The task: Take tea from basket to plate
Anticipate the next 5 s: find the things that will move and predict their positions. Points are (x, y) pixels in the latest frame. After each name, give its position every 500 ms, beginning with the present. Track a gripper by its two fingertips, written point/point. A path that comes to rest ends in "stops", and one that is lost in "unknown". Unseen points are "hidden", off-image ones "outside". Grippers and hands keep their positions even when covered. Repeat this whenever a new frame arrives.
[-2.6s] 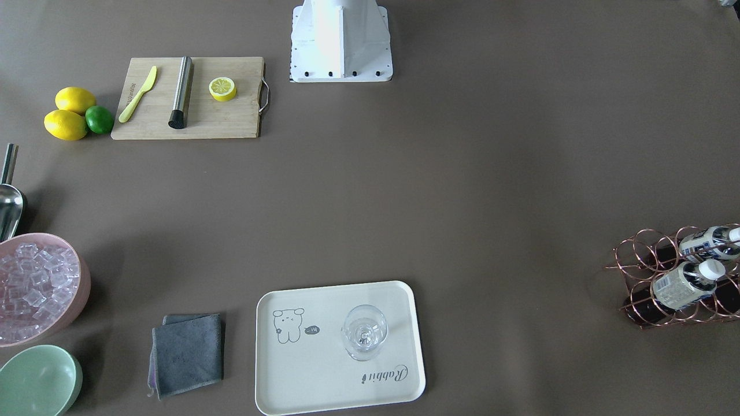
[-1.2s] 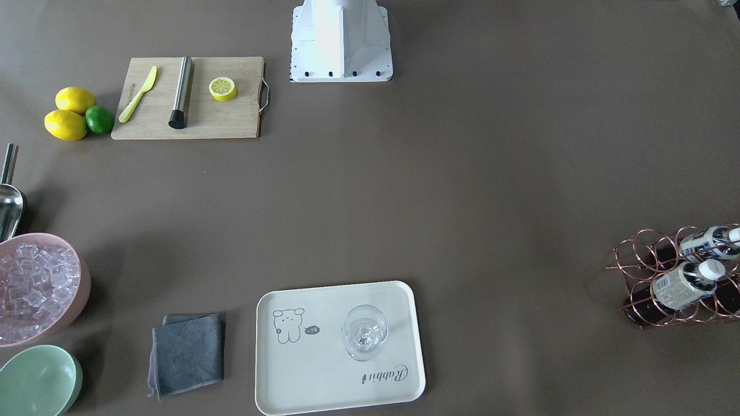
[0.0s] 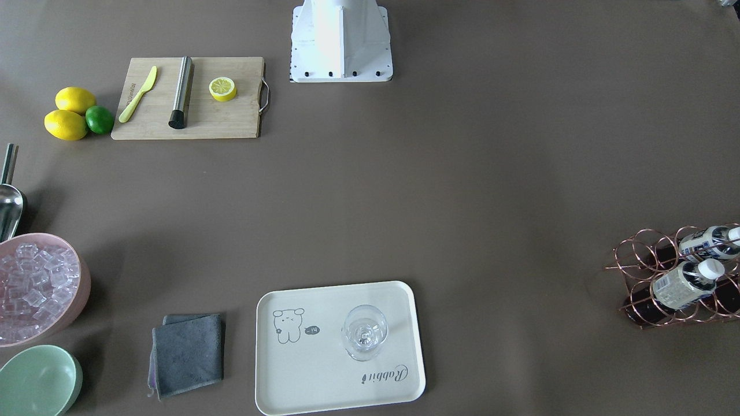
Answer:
copper wire basket: (687, 275) (679, 269) (671, 263) (595, 241) (510, 218) (444, 195) (383, 172) (352, 165) (350, 167) stops
white-capped tea bottle: (673, 290) (661, 286) (649, 282) (564, 263) (471, 241) (403, 217) (340, 192) (307, 184) stops
white-capped tea bottle: (700, 247) (690, 241) (681, 234) (600, 215) (511, 195) (444, 172) (382, 148) (349, 141) (347, 144) (343, 141) (342, 141)
white-capped tea bottle: (734, 295) (731, 287) (728, 279) (650, 260) (565, 240) (496, 216) (431, 192) (397, 182) (396, 183) stops
robot's left gripper: outside outside outside (685, 206)/(677, 193) (562, 179)/(557, 167) (454, 147)/(451, 135) (377, 121)/(375, 110) (354, 118)/(352, 107) stops
robot's right gripper: outside outside outside outside outside outside outside (111, 179)/(66, 217) (169, 159)/(131, 202) (243, 150)/(208, 190) (267, 148)/(230, 187)

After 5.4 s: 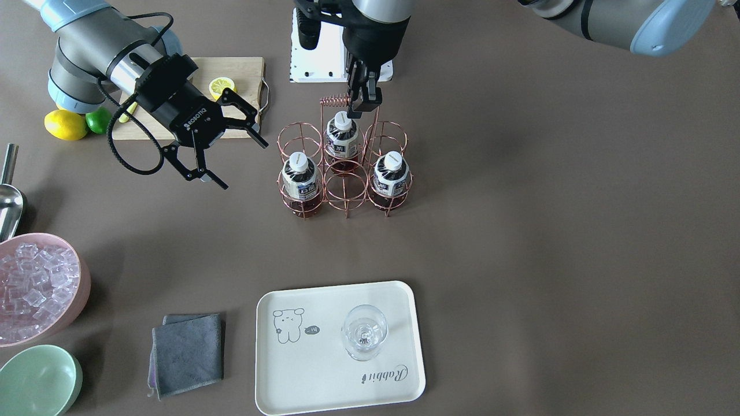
white-capped tea bottle: (302, 183) (302, 183) (301, 183) (301, 182) (296, 173) (287, 161) (254, 179) (195, 227) (201, 298) (234, 350) (257, 347)
robot's right gripper: (285, 144)/(249, 181) (308, 140)/(274, 175) (315, 150)/(285, 180) (312, 162)/(295, 179) (316, 144)/(303, 157) (307, 130)/(291, 145) (255, 139)/(235, 157) (181, 211)/(158, 226) (172, 316)/(147, 330) (242, 355)/(217, 366) (270, 347)/(248, 356)

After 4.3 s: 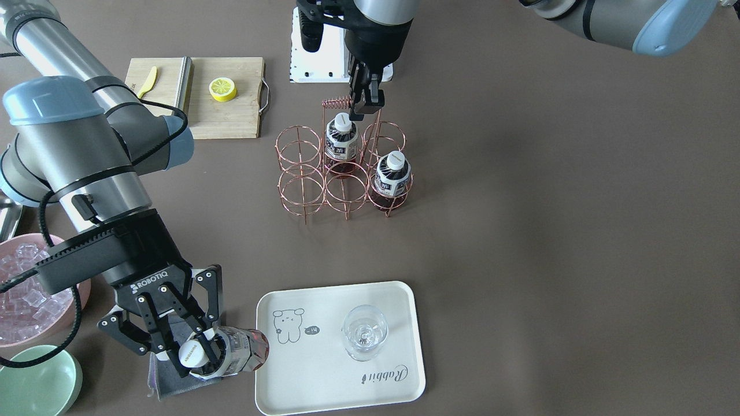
copper wire basket: (345, 165) (345, 165) (345, 165) (345, 165) (345, 165) (345, 165) (350, 172) (357, 181) (363, 190) (433, 204) (509, 217)
white-capped tea bottle: (227, 351) (249, 348) (272, 344) (280, 342) stops
white-capped tea bottle: (341, 142) (342, 142) (342, 142) (342, 142) (342, 142) (342, 142) (348, 148) (355, 157) (362, 165) (434, 179) (511, 191)
white-capped tea bottle: (391, 179) (391, 179) (392, 179) (392, 179) (392, 179) (392, 179) (399, 185) (408, 194) (417, 202) (491, 220) (567, 236)
robot's left gripper: (354, 124)/(353, 114) (355, 125)/(353, 114) (357, 126)/(355, 116) (358, 127)/(356, 116) (357, 126)/(356, 116) (357, 126)/(356, 116) (357, 124)/(355, 114) (361, 123)/(359, 112) (392, 130)/(388, 119) (475, 150)/(470, 139) (613, 173)/(605, 161)
robot's right gripper: (214, 359)/(188, 372) (264, 350)/(242, 360) (274, 344)/(253, 352) (273, 345)/(252, 353) (291, 333)/(249, 350) (298, 322)/(240, 347) (276, 307)/(208, 335) (154, 271)/(74, 296) (55, 258)/outside (6, 204)/outside outside

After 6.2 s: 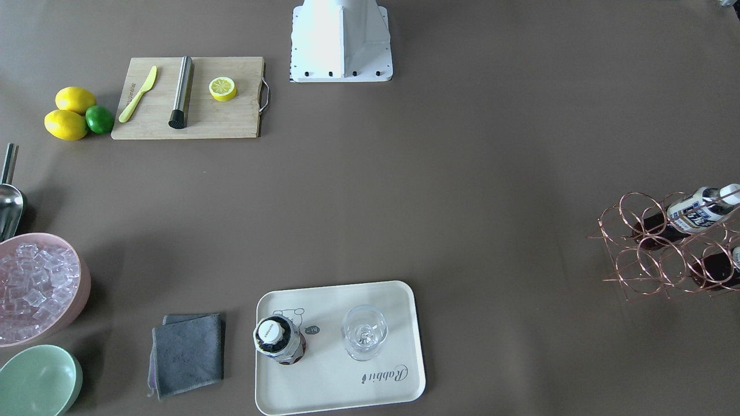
white-capped tea bottle: (687, 217) (696, 219) (704, 221) (705, 221) (705, 222) (705, 226) (704, 226) (701, 224) (698, 223) (696, 225) (693, 227)

